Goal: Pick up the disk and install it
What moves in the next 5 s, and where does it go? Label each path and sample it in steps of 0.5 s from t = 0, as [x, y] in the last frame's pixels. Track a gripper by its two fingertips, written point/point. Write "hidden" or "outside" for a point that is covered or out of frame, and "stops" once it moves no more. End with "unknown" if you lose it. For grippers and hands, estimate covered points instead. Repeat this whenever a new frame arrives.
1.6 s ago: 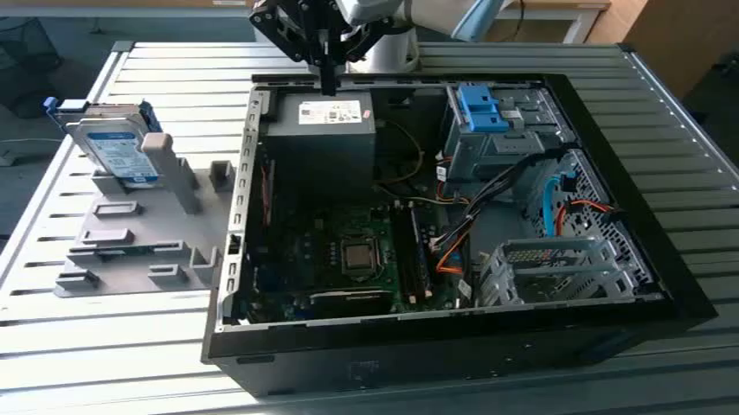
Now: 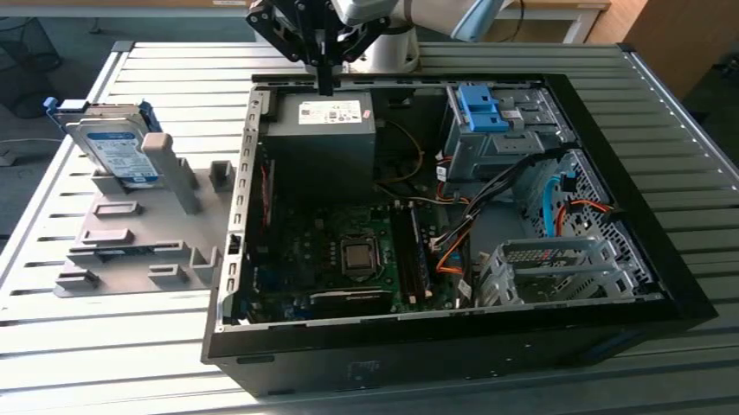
gripper: [334, 95]/[334, 95] [333, 95]/[333, 95] [328, 95]/[328, 95] [320, 97]/[320, 97] [316, 97]/[315, 97] [314, 97]/[314, 97] [309, 98]/[309, 98] [307, 98]/[307, 98] [304, 99]/[303, 99] stops

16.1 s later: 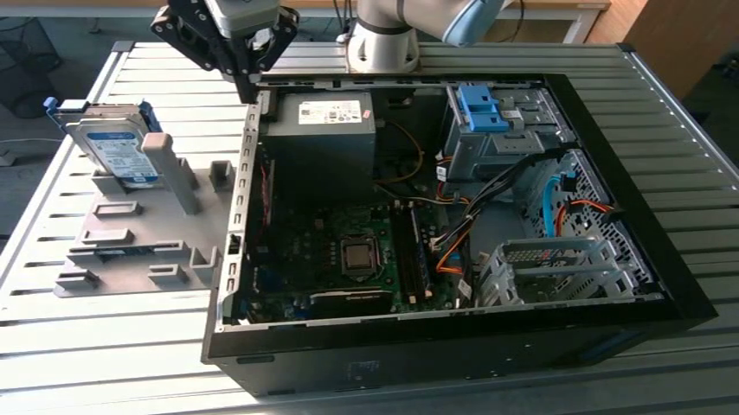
gripper: [258, 103]/[257, 103] [252, 104]/[251, 104] [247, 104]/[247, 104] [243, 104]/[242, 104] [239, 104]/[239, 104] [235, 104]/[234, 104] [233, 104]/[232, 104] [231, 105]/[230, 105] [229, 105]/[228, 105] stops

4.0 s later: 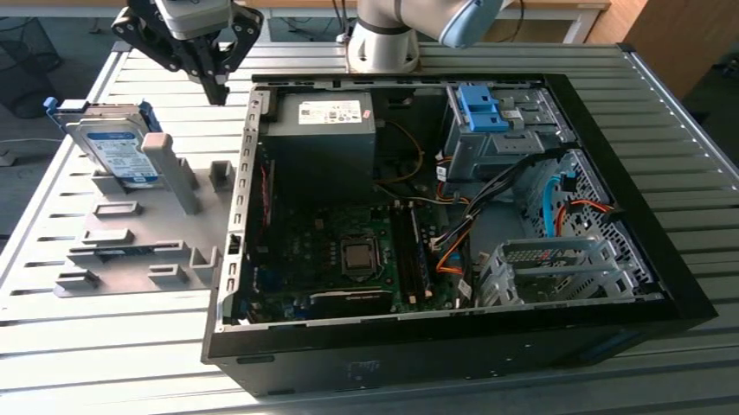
gripper: [229, 105]/[228, 105] [226, 105]/[226, 105] [224, 105]/[223, 105] [221, 105]/[221, 105] [218, 106]/[218, 106] [216, 106]/[215, 106] [213, 106]/[212, 106] [210, 106]/[209, 106] [207, 106]/[207, 106] stops

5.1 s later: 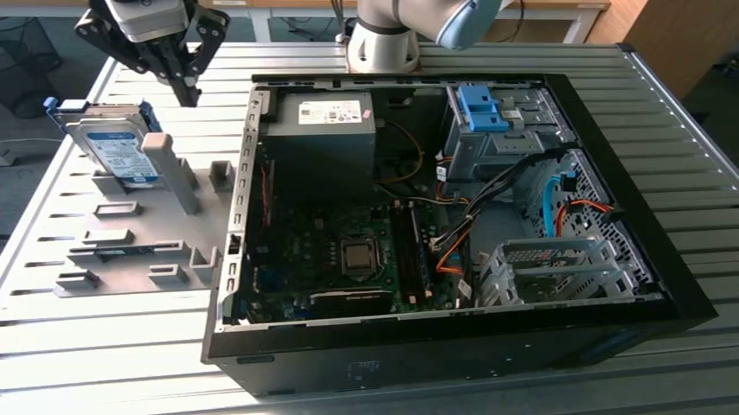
gripper: [201, 107]/[201, 107] [199, 107]/[198, 107] [197, 107]/[197, 107] [196, 107]/[195, 107] [194, 108]/[194, 108] [192, 108]/[192, 108] [190, 108]/[190, 108] [188, 108]/[187, 108] [186, 108]/[185, 108] [180, 109]/[180, 109] [177, 109]/[177, 109]

